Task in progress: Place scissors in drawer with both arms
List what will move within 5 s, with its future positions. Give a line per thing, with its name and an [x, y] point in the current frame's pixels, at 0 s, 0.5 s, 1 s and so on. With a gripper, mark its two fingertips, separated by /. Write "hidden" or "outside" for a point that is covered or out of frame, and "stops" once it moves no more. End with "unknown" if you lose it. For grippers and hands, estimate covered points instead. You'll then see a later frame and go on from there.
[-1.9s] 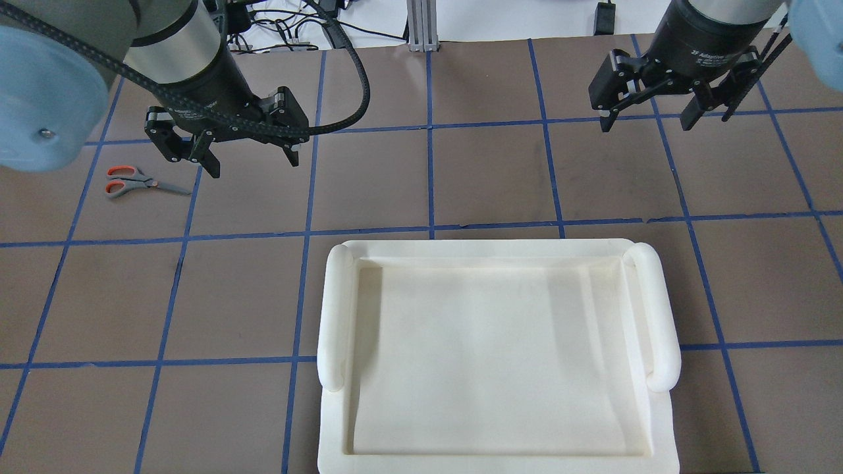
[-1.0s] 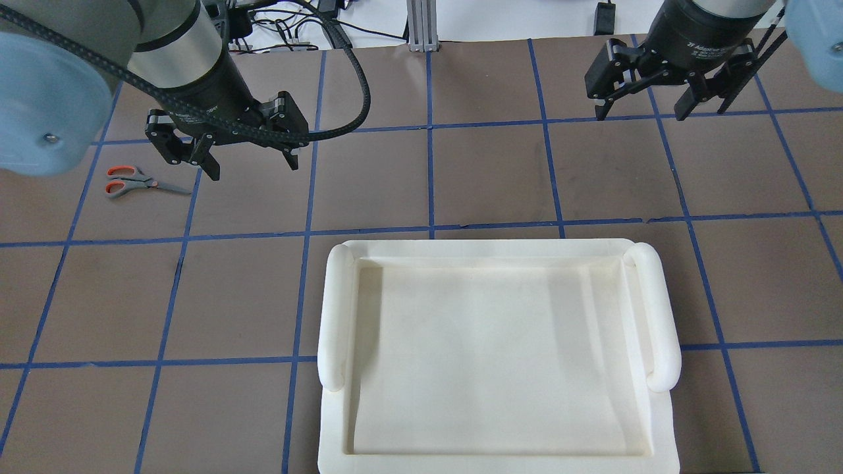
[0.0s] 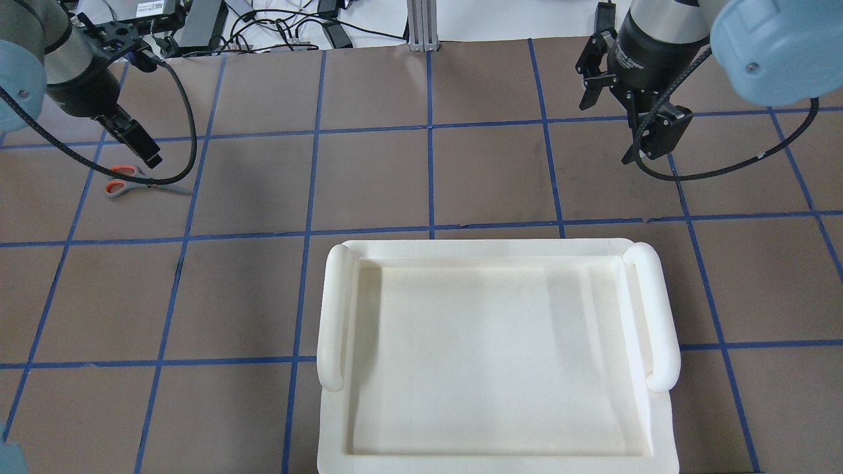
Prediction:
robot's left gripper: [123, 136]/[159, 164] [122, 141]/[125, 180] [153, 133]/[145, 173] [155, 139]/[144, 178] [143, 164]/[127, 201] [135, 166]/[115, 201] [154, 163]/[133, 196] [155, 165]/[138, 197] [156, 171]/[142, 200] [156, 178]/[146, 198] [154, 180]/[147, 193]
robot's right gripper: [590, 109]/[629, 158] [550, 135]/[573, 183] [509, 159]/[519, 205] [471, 178]/[476, 223] [460, 193]/[462, 236] [463, 205]/[464, 247] [467, 214]/[467, 255] [468, 220]/[468, 260] [471, 226]/[470, 265] stops

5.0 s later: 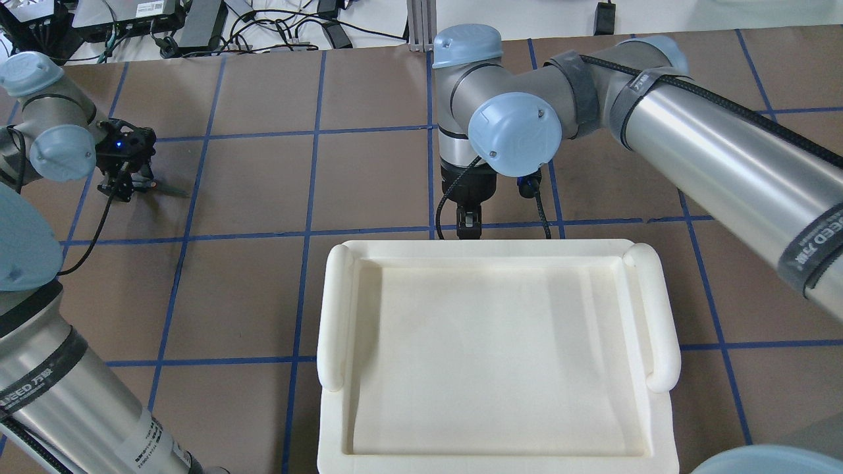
orange-handled scissors: [144, 183] [141, 178] [138, 162] [161, 155] [184, 149] [206, 142] [223, 145] [229, 146] stops
wooden drawer with white handle: hidden hidden hidden hidden hidden [475, 306] [473, 293] [472, 279] [474, 273] [475, 266] [476, 259]
robot's left gripper: [154, 180]/[147, 193] [150, 172]/[143, 185] [153, 157]/[146, 172] [160, 146]/[153, 161] [187, 137]/[178, 154] [218, 139]/[211, 157] [240, 141]/[232, 160] stops
robot's right gripper: [471, 233]/[471, 270] [470, 236]/[470, 272] [470, 236]/[471, 273] [468, 224]/[471, 262] [467, 208]/[472, 247] [467, 195]/[474, 234] [462, 185]/[469, 223] [462, 172]/[468, 210] [465, 164]/[472, 202] [463, 155]/[470, 192] [464, 149]/[471, 186]

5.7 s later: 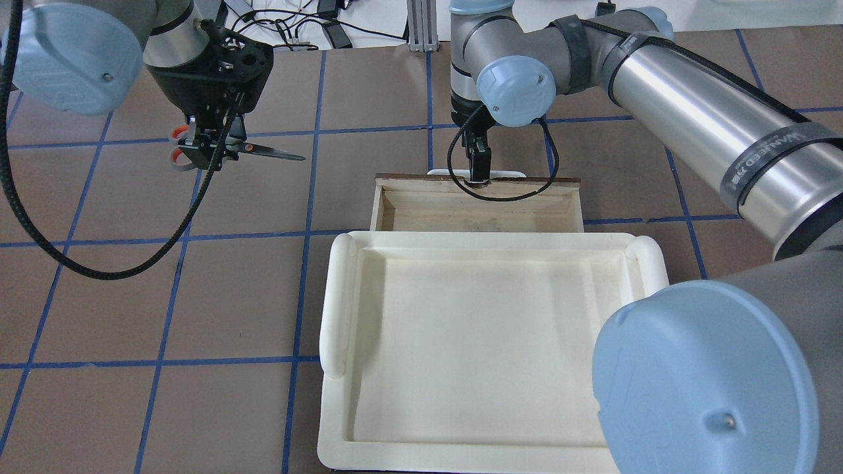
orange-handled scissors: [232, 149] [232, 149] [232, 149] [283, 161] [347, 177] [402, 194] [434, 211] [450, 222] [452, 229] [451, 234] [449, 238]
robot's left gripper: [244, 145]/[236, 164] [244, 145]/[236, 164] [244, 145]/[236, 164] [253, 146]/[247, 164] [348, 167]/[343, 186] [418, 188]/[415, 207] [446, 206]/[444, 225] [452, 217]/[450, 236] [455, 224]/[453, 242] [454, 231]/[452, 249] [453, 236]/[451, 254]
robot's right gripper: [470, 147]/[478, 184] [470, 133]/[478, 171] [476, 100]/[494, 142] [526, 54]/[575, 87] [547, 55]/[612, 71] [582, 60]/[653, 65] [592, 81]/[667, 82] [594, 93]/[672, 94] [573, 97]/[649, 101] [589, 108]/[666, 103] [597, 113]/[675, 107]

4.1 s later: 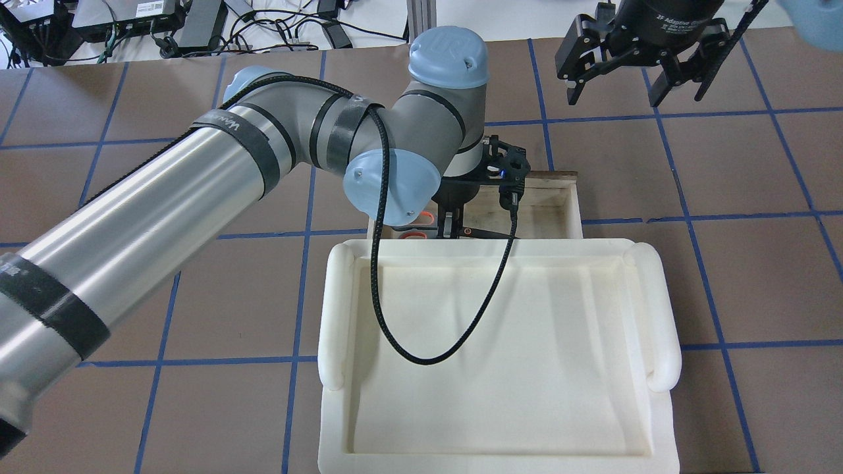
robot's left gripper: [455, 227]/[452, 245] [455, 232]/[452, 249] [453, 238]/[450, 257] [454, 218]/[450, 263] [443, 185]/[445, 234] [357, 127]/[372, 176] [275, 117]/[319, 149] [211, 127]/[273, 135] [157, 135]/[226, 136] [173, 142]/[238, 132] [187, 148]/[253, 137]
robot's right gripper: [574, 98]/[649, 101] [594, 111]/[671, 105] [597, 113]/[676, 107] [600, 113]/[679, 106] [600, 112]/[679, 105] [599, 112]/[678, 105] [597, 112]/[676, 105] [598, 113]/[678, 106] [600, 113]/[680, 106] [600, 116]/[679, 109] [601, 124]/[681, 116]

